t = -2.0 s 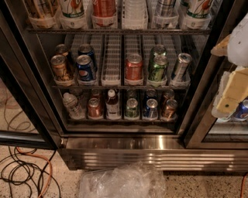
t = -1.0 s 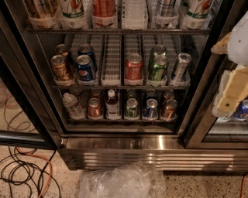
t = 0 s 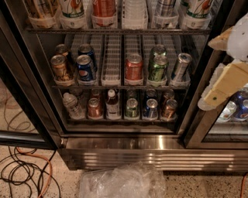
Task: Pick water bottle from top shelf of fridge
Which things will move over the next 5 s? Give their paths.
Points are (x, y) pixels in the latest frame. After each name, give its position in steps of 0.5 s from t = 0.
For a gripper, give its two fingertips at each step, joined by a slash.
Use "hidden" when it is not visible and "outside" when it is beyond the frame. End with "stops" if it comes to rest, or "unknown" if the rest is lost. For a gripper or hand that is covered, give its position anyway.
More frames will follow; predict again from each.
robot gripper with yellow fingers: (201, 107)/(209, 44) (183, 107)/(204, 51) (163, 103)/(196, 56) (157, 100)/(194, 58) (141, 88)/(188, 55) (138, 78)/(187, 45) (136, 77)/(185, 41) (121, 52)/(179, 14) (108, 34)/(170, 1) (100, 28)/(161, 0) (97, 24)/(153, 0)

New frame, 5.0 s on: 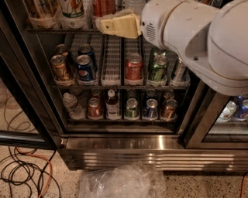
robot gripper with yellow fingers: (97, 24)/(153, 0) (102, 18)/(150, 0) (106, 14)/(147, 0) (102, 23)/(152, 0) (100, 28)/(152, 0) (100, 30)/(149, 0) (101, 30)/(146, 0) (103, 26)/(145, 0) (100, 29)/(145, 0) (97, 20)/(141, 0) (99, 13)/(139, 0)

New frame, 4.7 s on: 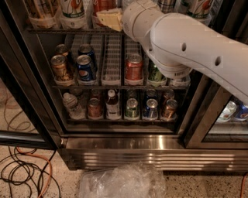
red Coca-Cola can: (104, 8) (105, 6) stops
robot gripper with yellow fingers: (97, 15)/(140, 0) (100, 11)/(139, 0) (109, 6)/(139, 0) (116, 2)/(139, 0) (118, 2)/(139, 0) stops

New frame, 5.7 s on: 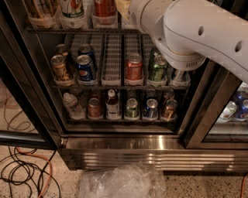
clear plastic water bottle: (131, 2) (133, 2) (135, 2) (136, 2) (135, 1) (135, 1) (137, 0) (139, 1) (140, 2) (149, 7) (152, 9)
robot gripper with yellow fingers: (116, 0)/(140, 0) (119, 0)/(143, 0) (122, 0)/(145, 0) (124, 0)/(146, 0) (124, 0)/(146, 0) (124, 0)/(146, 0) (125, 0)/(148, 0) (126, 0)/(150, 0) (127, 0)/(153, 0) (133, 10)/(159, 7) (135, 14)/(161, 9)

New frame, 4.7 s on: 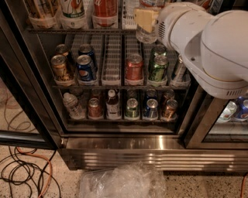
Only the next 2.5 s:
clear plastic water bottle: (152, 9) (151, 10) (150, 15) (156, 19) (159, 36) (163, 53)
robot gripper with yellow fingers: (135, 14)/(161, 9) (135, 16)/(161, 12) (134, 23)/(160, 19) (138, 28)/(165, 25) (142, 44)/(168, 43) (146, 60)/(170, 60)

